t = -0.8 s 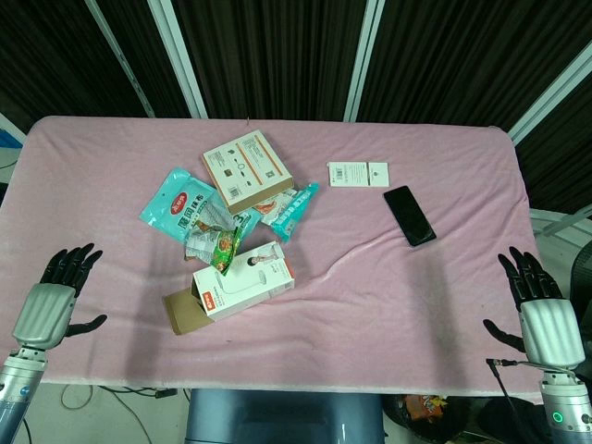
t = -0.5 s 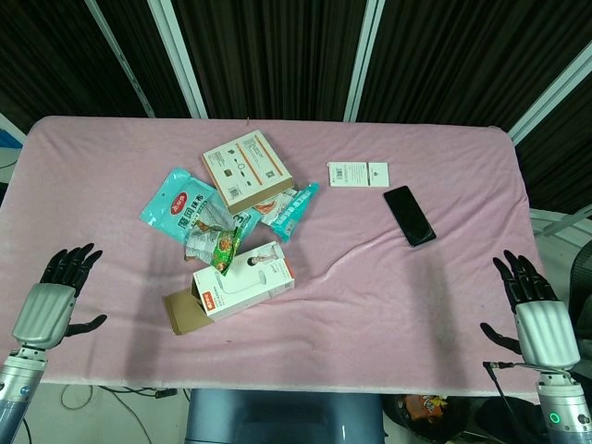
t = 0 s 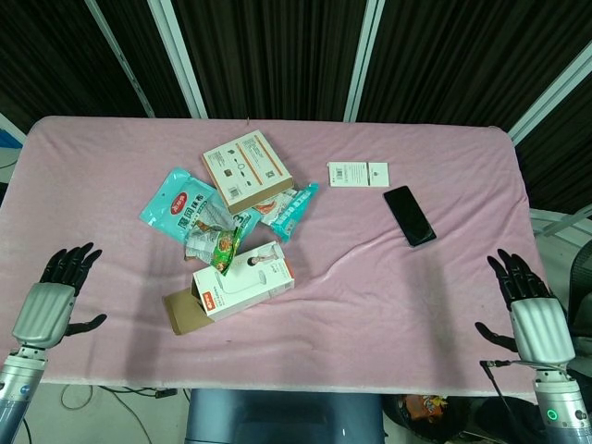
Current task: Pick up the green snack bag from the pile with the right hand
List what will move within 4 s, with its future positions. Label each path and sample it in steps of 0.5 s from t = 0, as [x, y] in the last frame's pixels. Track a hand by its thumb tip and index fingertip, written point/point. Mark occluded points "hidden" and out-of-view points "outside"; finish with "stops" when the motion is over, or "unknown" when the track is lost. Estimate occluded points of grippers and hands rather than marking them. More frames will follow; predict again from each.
green snack bag: [213, 247] [213, 247] [213, 247] [213, 247] [213, 247] [211, 251] [224, 242] [280, 232] [372, 229]
white box with open flap: [237, 285] [237, 285] [237, 285] [237, 285] [237, 285] [237, 285] [239, 292] [241, 298] [241, 298]
right robot hand: [475, 324]/[487, 256] [422, 301]/[425, 231] [332, 280]/[321, 209] [261, 269]/[242, 204] [226, 272]/[207, 212] [216, 267]/[208, 241] [224, 248]/[221, 230] [278, 232]/[279, 215] [372, 228]/[377, 211]

